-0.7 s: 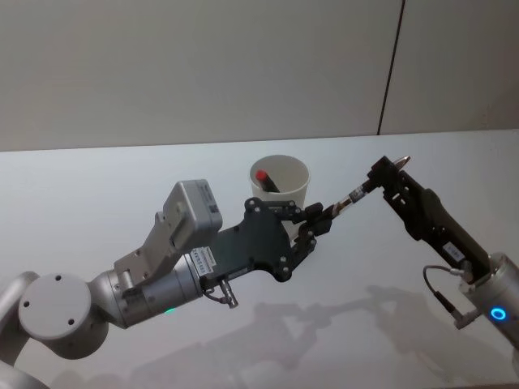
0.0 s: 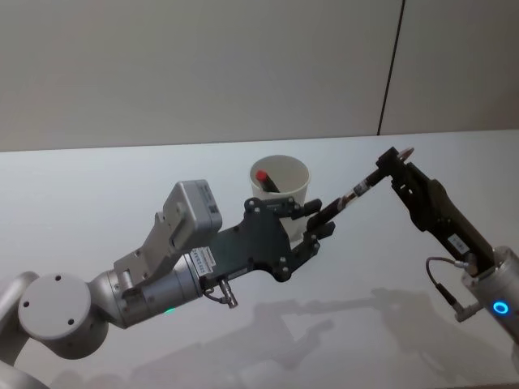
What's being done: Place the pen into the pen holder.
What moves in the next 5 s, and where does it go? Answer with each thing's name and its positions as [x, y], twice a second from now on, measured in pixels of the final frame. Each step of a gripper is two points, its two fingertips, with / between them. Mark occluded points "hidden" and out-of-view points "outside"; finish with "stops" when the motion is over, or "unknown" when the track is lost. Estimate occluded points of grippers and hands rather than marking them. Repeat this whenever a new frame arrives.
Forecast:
black and silver pen: [358, 190] [357, 188] [358, 181] [369, 157] [375, 136] [354, 128] [334, 121] [309, 123] [297, 141] [294, 165] [292, 189]
robot's left gripper: [317, 209]/[327, 226] [312, 195]/[337, 239] [307, 189]/[340, 247] stops
robot's right gripper: [384, 159]/[386, 156] [382, 158]/[384, 155] [375, 153]/[378, 149] [387, 126]/[391, 122] [393, 103]/[398, 100] [374, 95]/[378, 92] [345, 90]/[350, 87] [314, 94]/[319, 90] [289, 106]/[294, 102] [271, 117]/[289, 103] [271, 124]/[306, 96]

